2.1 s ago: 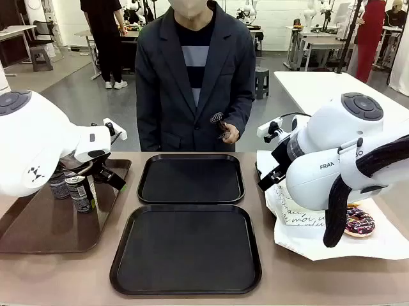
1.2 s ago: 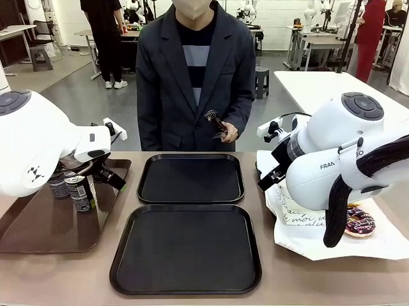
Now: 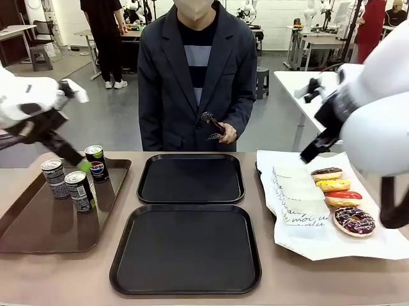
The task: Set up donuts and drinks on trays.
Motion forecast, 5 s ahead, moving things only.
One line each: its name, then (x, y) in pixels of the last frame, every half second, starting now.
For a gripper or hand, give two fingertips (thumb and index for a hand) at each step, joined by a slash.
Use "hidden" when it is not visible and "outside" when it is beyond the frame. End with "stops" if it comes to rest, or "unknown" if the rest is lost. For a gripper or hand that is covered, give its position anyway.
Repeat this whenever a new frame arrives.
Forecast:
chocolate frosted donut: (327, 175) (327, 175) (327, 175) (327, 175) (327, 175) (327, 175) (327, 175) (327, 175) (327, 170) (323, 148) (309, 121)
white printed paper holder: (291, 175) (291, 175) (291, 175) (291, 175) (291, 175) (291, 175) (291, 175) (291, 175) (291, 175) (291, 175) (278, 170)
metal tongs: (215, 126) (215, 126) (214, 127) (213, 127) (213, 127) (254, 131) (305, 137) (347, 145) (349, 150) (335, 139) (308, 127)
hand on the left: outside outside outside outside outside outside outside outside outside (227, 137)/(230, 144) (263, 152)/(268, 161)
hand on the right: (220, 124)/(220, 135) (220, 124)/(219, 135) (219, 124)/(218, 136) (218, 124)/(218, 136) (217, 124)/(218, 136) (258, 124)/(263, 136) (309, 125)/(319, 135) (352, 130)/(365, 139) (355, 138)/(367, 147) (337, 131)/(348, 137) (303, 127)/(310, 133)
robot's left gripper: (92, 168)/(74, 153) (49, 177)/(34, 160) (52, 165)/(39, 161) (27, 145)/(25, 164) outside outside outside outside outside outside outside
robot's right gripper: (323, 143)/(299, 161) (373, 135)/(345, 156) (372, 149)/(350, 153) (401, 146)/(398, 120) outside outside stops

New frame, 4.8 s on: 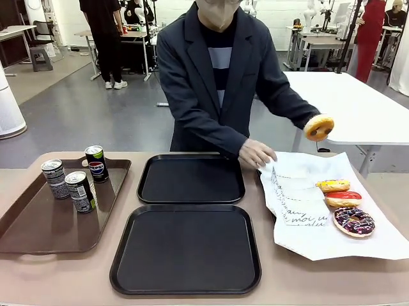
chocolate frosted donut: (319, 128) (295, 111) (218, 108) (195, 129) (205, 147) (218, 174) (220, 180) stops
white printed paper holder: (291, 175) (258, 161) (192, 142) (193, 140) (204, 156) (217, 180) (219, 185) stops
metal tongs: (317, 131) (295, 120) (238, 113) (224, 120) (241, 113) (244, 112) (242, 111) (232, 110) (224, 112) (240, 115) (278, 127)
hand on the left: (272, 154)/(277, 160) (248, 149)/(254, 163) (181, 129)/(185, 140) (182, 129)/(183, 138) (191, 145)/(192, 154) (202, 170)/(203, 181) (175, 150)/(174, 157) outside outside outside outside
hand on the right: (311, 128)/(321, 133) (290, 127)/(293, 133) (247, 113)/(249, 124) (233, 114)/(232, 122) (240, 116)/(237, 128) (241, 116)/(236, 127) (237, 114)/(231, 128) (227, 114)/(222, 128) (219, 115)/(214, 129) (233, 118)/(232, 131) (273, 124)/(278, 136)
robot's left gripper: outside (12, 139)/outside (51, 164)/(17, 164) (79, 181)/(46, 179) (78, 180)/(44, 178) (79, 180)/(45, 178) (88, 183)/(56, 182) (90, 181)/(58, 181) (92, 187)/(62, 187) (82, 192)/(79, 192) (80, 192)/(80, 192)

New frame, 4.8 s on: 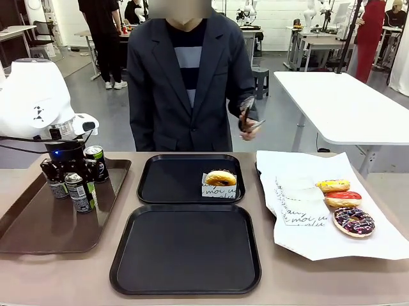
yellow frosted donut: (333, 186) (333, 186) (333, 185) (332, 184) (323, 149) (308, 120) (282, 105) (232, 97) (201, 103) (190, 116) (189, 138)
white printed paper holder: (296, 187) (296, 187) (296, 187) (296, 187) (296, 187) (295, 186) (261, 155) (206, 132) (185, 130) (187, 132) (196, 150)
black and green Pepsi can: (80, 192) (66, 179) (56, 172) (50, 171) (81, 174) (108, 179) (129, 180) (133, 179) (123, 177) (112, 175) (123, 171)
metal tongs: (250, 117) (321, 141) (352, 153) (356, 159) (335, 138) (310, 124) (290, 115) (255, 108) (236, 104) (233, 102) (237, 104)
hand on the left: outside outside outside (169, 133)/(169, 140) (226, 141)/(226, 151) (271, 167)/(270, 179) (249, 149)/(247, 160) (196, 124)/(195, 135) (175, 120)/(175, 131) (174, 122)/(175, 131) (178, 138)/(180, 149)
hand on the right: (242, 119)/(242, 133) (321, 132)/(331, 142) (355, 139)/(368, 150) (361, 144)/(371, 157) (337, 129)/(345, 139) (309, 124)/(313, 131) (291, 119)/(291, 128) (259, 110)/(258, 119) (241, 107)/(239, 115) (239, 107)/(236, 117) (238, 115)/(233, 122)
robot's left gripper: (87, 191)/(74, 191) (85, 182)/(65, 182) (61, 164)/(35, 163) (65, 169)/(40, 168) (96, 175)/(73, 171) (124, 182)/(104, 177) (129, 181)/(109, 176) (162, 182)/(144, 177) (101, 179)/(82, 173) (105, 184)/(86, 178) (135, 171)/(117, 166)

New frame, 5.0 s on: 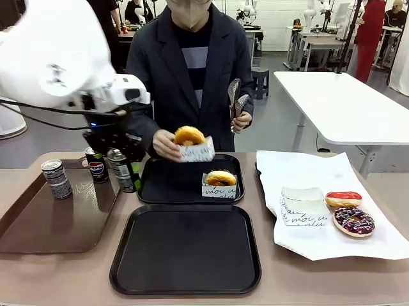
yellow frosted donut: (189, 138) (209, 204) (226, 257) stops
red frosted donut: (344, 199) (344, 199) (344, 199) (344, 199) (344, 199) (344, 199) (344, 199) (344, 199) (344, 199) (343, 197) (338, 186)
white printed paper holder: (196, 150) (212, 213) (226, 263) stops
black and green Pepsi can: (123, 171) (78, 167) (50, 163) (98, 161) (143, 161) (157, 170) (157, 177) stops
metal tongs: (237, 104) (244, 104) (248, 104) (233, 102) (220, 100) (221, 101) (235, 110) (296, 132) (349, 156) (372, 169) (362, 161)
hand on the left: (178, 138)/(180, 149) (195, 197)/(190, 218) (200, 221)/(192, 239) outside outside outside outside outside outside outside outside
hand on the right: (238, 115)/(233, 122) (240, 111)/(239, 120) (240, 108)/(242, 120) (227, 108)/(228, 120) (216, 109)/(216, 117) (217, 110)/(215, 120) (231, 114)/(232, 126) (296, 126)/(305, 137) (351, 141)/(366, 154) (376, 152)/(389, 168) (366, 147)/(376, 160)
robot's left gripper: (135, 171)/(117, 166) (94, 162)/(72, 156) (67, 167)/(43, 159) (96, 158)/(74, 152) (158, 160)/(141, 157) (167, 170)/(151, 168) (169, 173)/(146, 170) (169, 172)/(145, 168) (163, 166)/(135, 161) (160, 169)/(131, 163) (161, 162)/(132, 158)

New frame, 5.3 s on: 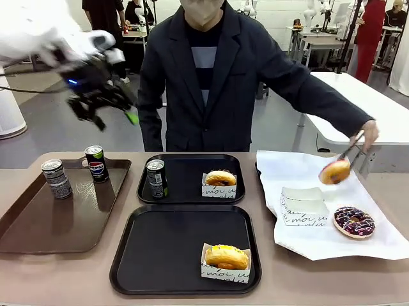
red frosted donut: (335, 172) (307, 136) (292, 127) (293, 115) (248, 107) (202, 119) (197, 139) (215, 156) stops
white printed paper holder: (302, 198) (302, 198) (302, 198) (283, 169) (217, 145) (186, 139) (197, 149) (217, 163) stops
metal tongs: (352, 154) (300, 138) (283, 133) (282, 125) (254, 118) (227, 119) (231, 116) (251, 105) (247, 104) (241, 104) (228, 105)
hand on the left: outside (204, 130)/(201, 136) (276, 176)/(270, 184) (270, 155)/(271, 168) (206, 132)/(207, 144) (174, 125)/(175, 136) (184, 137)/(186, 147) (203, 154)/(206, 163) outside outside outside
hand on the right: (352, 142)/(365, 151) (293, 135)/(298, 142) (276, 130)/(277, 139) (275, 125)/(276, 135) (256, 120)/(256, 131) (236, 116)/(233, 126) (234, 113)/(233, 124) (243, 109)/(246, 123) (240, 108)/(241, 123) (233, 107)/(233, 123) (221, 107)/(221, 123)
robot's left gripper: (139, 127)/(110, 133) (66, 122)/(33, 126) (51, 143)/(17, 146) (59, 153)/(27, 156) (58, 151)/(26, 154) (60, 159)/(28, 161) (65, 167)/(35, 168) (68, 171)/(38, 172) (70, 174)/(40, 175) (64, 180)/(50, 181) (61, 180)/(55, 180)

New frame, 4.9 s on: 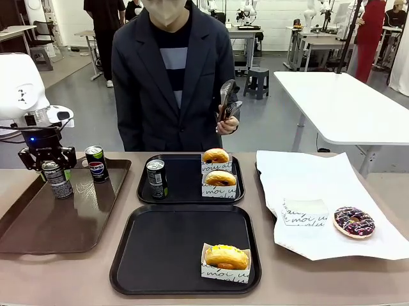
dark sprinkled donut: (354, 222) (354, 222) (354, 222) (354, 222) (355, 225) (335, 191) (310, 147) (294, 128) (281, 115) (237, 111) (193, 119)
white printed paper holder: (305, 212) (305, 212) (305, 212) (305, 212) (305, 212) (305, 212) (305, 211) (305, 211) (281, 180) (227, 143) (192, 133)
black and green Pepsi can: (57, 179) (57, 178) (28, 168) (20, 167) (32, 169) (66, 185) (105, 205) (117, 205) (138, 205) (158, 207) (164, 212)
metal tongs: (228, 105) (229, 105) (270, 131) (325, 173) (343, 192) (324, 171) (297, 143) (282, 129) (273, 120) (250, 114) (226, 116)
hand on the left: outside outside outside outside outside outside (192, 115)/(192, 121) (269, 180)/(265, 188) (272, 177)/(269, 186) (214, 135)/(216, 145) (177, 120)/(178, 132)
hand on the right: (220, 107)/(221, 123) (222, 106)/(222, 122) (256, 125)/(268, 137) (303, 155)/(322, 162) (323, 173)/(340, 179) (305, 159)/(319, 165) (279, 139)/(292, 143) (266, 127)/(275, 133) (263, 121)/(269, 128) (255, 117)/(257, 125) (240, 113)/(239, 122)
robot's left gripper: (65, 180)/(50, 180) (67, 177)/(48, 177) (41, 168)/(19, 167) (29, 165)/(6, 165) (37, 169)/(16, 167) (90, 193)/(76, 181) (110, 211)/(100, 197) (115, 212)/(104, 198) (148, 210)/(137, 199) (166, 209)/(154, 200) (170, 216)/(158, 206)

